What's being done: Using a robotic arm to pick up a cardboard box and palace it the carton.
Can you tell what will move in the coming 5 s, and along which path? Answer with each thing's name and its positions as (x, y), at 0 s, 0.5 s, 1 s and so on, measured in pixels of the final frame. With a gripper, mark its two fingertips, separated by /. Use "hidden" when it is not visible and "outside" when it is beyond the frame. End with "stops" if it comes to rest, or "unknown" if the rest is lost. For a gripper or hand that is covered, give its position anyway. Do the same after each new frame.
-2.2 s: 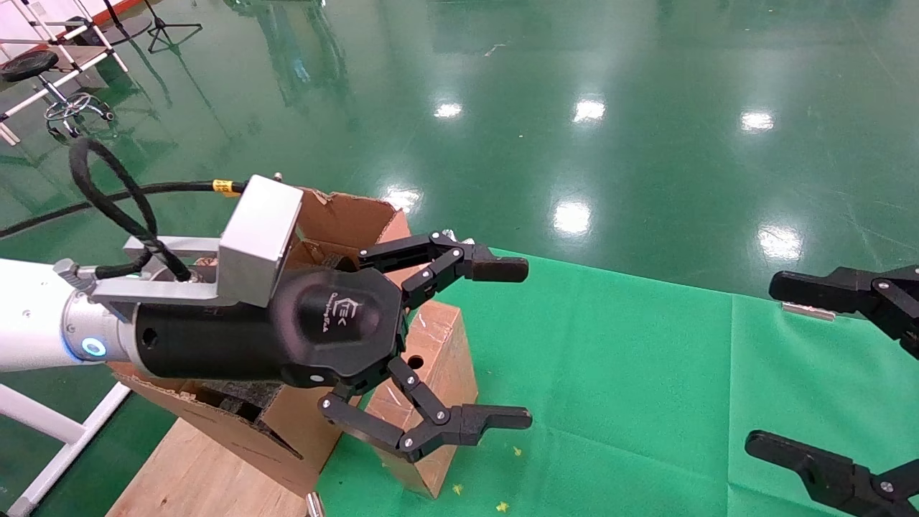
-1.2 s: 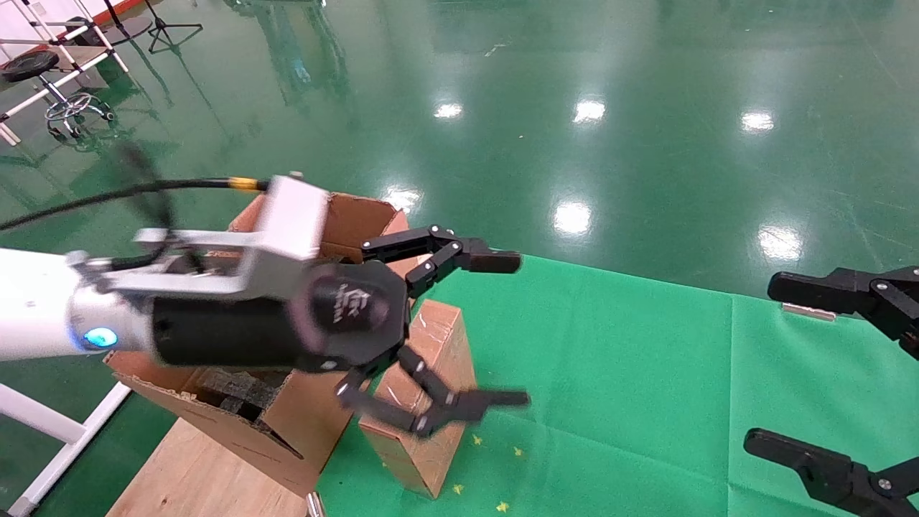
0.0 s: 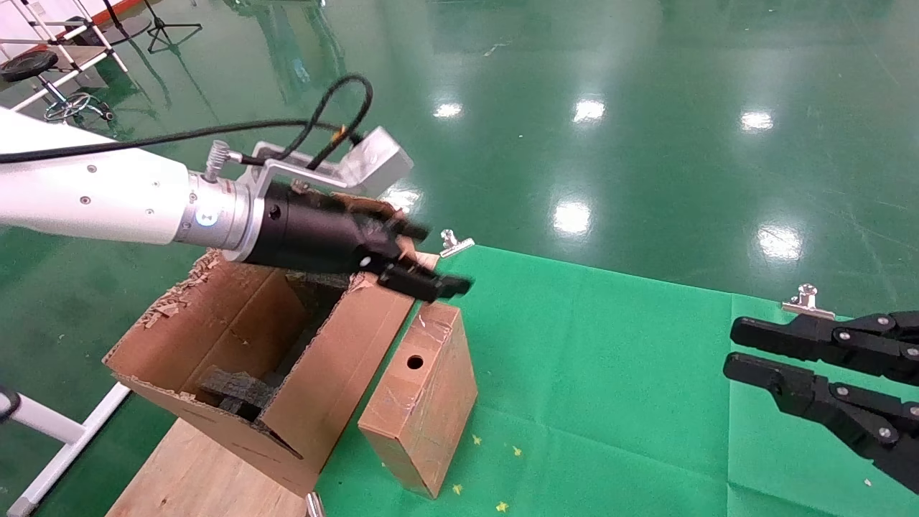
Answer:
small brown cardboard box: (421, 398) (421, 398) (421, 398) (421, 398) (421, 398) (411, 397) (369, 327) (305, 210) (251, 178) (210, 273) (233, 290)
robot's left gripper: (467, 287)/(439, 239) (458, 326)/(422, 288) (454, 368)/(421, 325) (449, 376)/(420, 329) (448, 375)/(421, 329) (449, 369)/(427, 333) (429, 275)/(417, 258) (342, 112)/(331, 104) (239, 154)/(229, 145) (232, 219)/(222, 211) (245, 239)/(235, 231)
robot's right gripper: (873, 415)/(879, 370) (871, 396)/(873, 385) (871, 395)/(872, 387) (872, 394)/(873, 387) (872, 400)/(874, 382) (876, 427)/(885, 361) (899, 470)/(913, 338) (916, 491)/outside stops

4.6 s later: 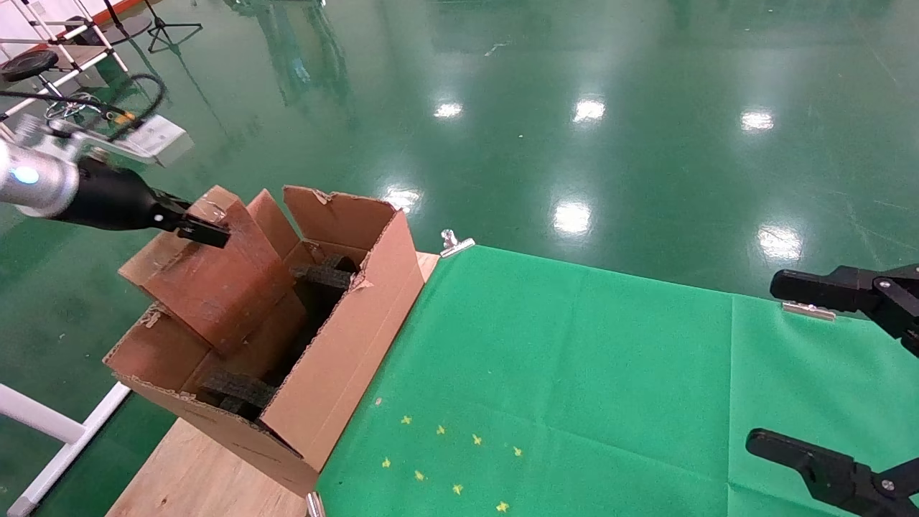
small brown cardboard box: (214, 276) (238, 293) (241, 315) (243, 323) (271, 348) (290, 365) stops
robot's left gripper: (234, 221)/(225, 213) (246, 246)/(236, 238) (244, 277)/(235, 270) (244, 281)/(234, 275) (246, 281)/(230, 271) (269, 226)/(240, 210) (275, 187)/(238, 165) (312, 187)/(277, 163) (382, 191)/(352, 159) (447, 223)/(423, 173) (503, 311)/(491, 225)

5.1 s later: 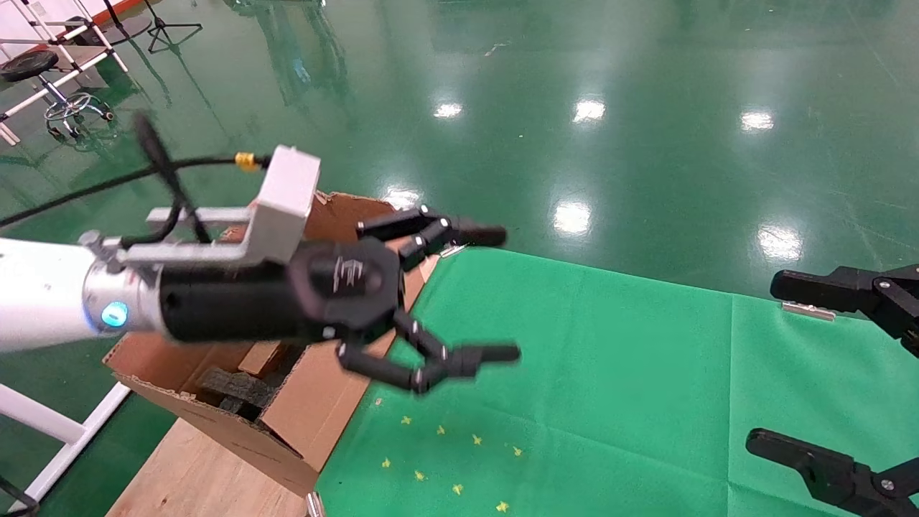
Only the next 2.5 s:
robot's left gripper: (512, 340)/(503, 243) (525, 437)/(529, 300) (524, 416)/(525, 287) (523, 410)/(523, 284) stops

